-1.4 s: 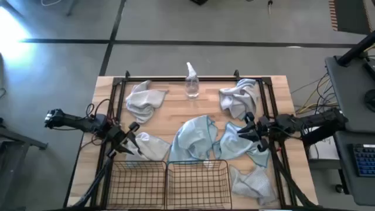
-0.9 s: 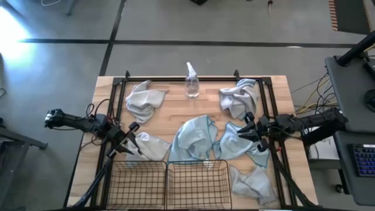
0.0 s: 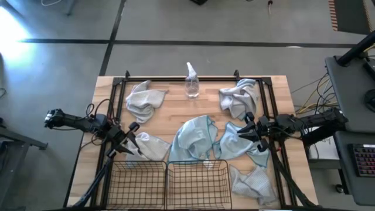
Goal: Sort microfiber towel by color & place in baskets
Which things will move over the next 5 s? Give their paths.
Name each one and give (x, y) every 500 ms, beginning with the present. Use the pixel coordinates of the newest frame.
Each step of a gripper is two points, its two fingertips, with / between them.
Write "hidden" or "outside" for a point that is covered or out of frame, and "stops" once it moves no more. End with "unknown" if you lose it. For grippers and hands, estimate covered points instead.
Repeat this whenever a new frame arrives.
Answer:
robot's left gripper: (138, 149)/(134, 154) (138, 149)/(134, 154) (138, 149)/(134, 154) (138, 149)/(134, 154) (138, 149)/(134, 154) (139, 148)/(136, 153) (137, 145)/(136, 151) (148, 114)/(148, 117) (147, 113)/(148, 116) (147, 112)/(148, 116) (146, 111)/(147, 114)
robot's right gripper: (235, 137)/(235, 134) (235, 137)/(234, 134) (235, 137)/(235, 134) (235, 135)/(234, 132) (235, 134)/(234, 133) (234, 126)/(233, 125) (234, 121)/(234, 120) stops

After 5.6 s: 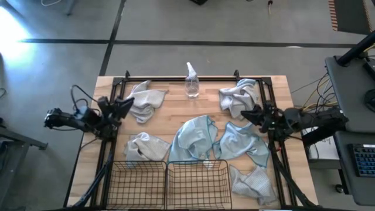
robot's left gripper: (134, 98)/(133, 102) (131, 95)/(132, 101) (132, 87)/(134, 93) (128, 90)/(132, 94) (130, 103)/(133, 107) (132, 107)/(134, 112) (130, 103)/(133, 108) (135, 100)/(138, 104) (148, 100)/(150, 104) (150, 103)/(152, 106) (145, 96)/(147, 100)
robot's right gripper: (237, 115)/(237, 114) (246, 111)/(247, 110) (254, 104)/(255, 102) (252, 104)/(254, 102) (250, 104)/(252, 102) (243, 106)/(245, 105) (242, 107)/(244, 105) stops

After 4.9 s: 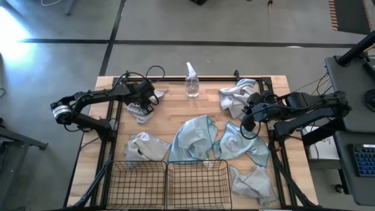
robot's left gripper: (145, 97)/(148, 101) (143, 98)/(146, 102) (144, 94)/(147, 98) (143, 99)/(145, 103) (142, 99)/(145, 103) (142, 99)/(145, 103) (147, 99)/(150, 103) (145, 100)/(148, 103) (142, 103)/(145, 106) (142, 104)/(146, 107) (147, 104)/(150, 107)

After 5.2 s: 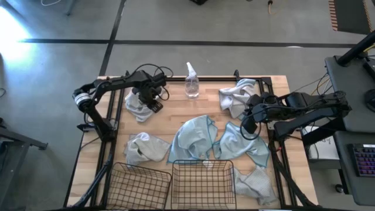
robot's left gripper: (149, 105)/(152, 108) (146, 106)/(149, 109) (146, 106)/(149, 109) (148, 104)/(151, 107) (153, 93)/(156, 97) (146, 82)/(149, 85) (147, 85)/(150, 88) (150, 83)/(153, 85) (143, 86)/(147, 88) (141, 88)/(144, 90) (145, 92)/(149, 93)

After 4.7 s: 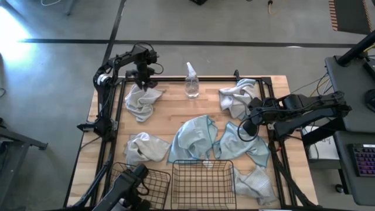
light gray microfiber towel: (142, 101) (142, 101) (142, 101) (142, 101) (142, 99) (153, 88) (159, 88) (154, 109) (154, 128) (158, 153) (150, 162)
robot's left gripper: (143, 89)/(146, 91) (145, 93)/(148, 94) (145, 93)/(148, 94) (147, 94)/(147, 94) (150, 82)/(150, 82) (157, 62)/(157, 62) (149, 72)/(149, 72) (142, 92)/(142, 92) (139, 108)/(139, 108) (145, 144)/(145, 144) (132, 159)/(132, 159)
robot's right gripper: (247, 118)/(248, 117) (247, 119)/(248, 117) (247, 119)/(248, 118) (247, 119)/(248, 118) (247, 119)/(248, 118) (247, 119)/(248, 117) (247, 119)/(248, 117) (246, 116)/(248, 114) (248, 120)/(249, 118) (253, 126)/(254, 125) (252, 127)/(253, 125)

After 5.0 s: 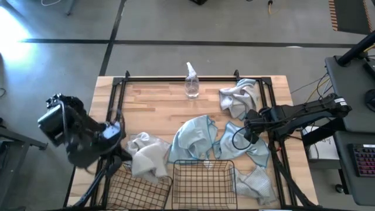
light gray microfiber towel: (150, 162) (141, 175) (138, 179) (139, 179) (140, 179) (141, 178) (142, 181) stops
robot's left gripper: (132, 159)/(132, 159) (123, 187)/(123, 187) (114, 206)/(114, 206) outside (124, 204)/(124, 204) (125, 194)/(125, 194) (127, 191)/(128, 192) (130, 186)/(134, 192) (139, 156)/(143, 162) (135, 130)/(139, 135) (131, 139)/(135, 143)

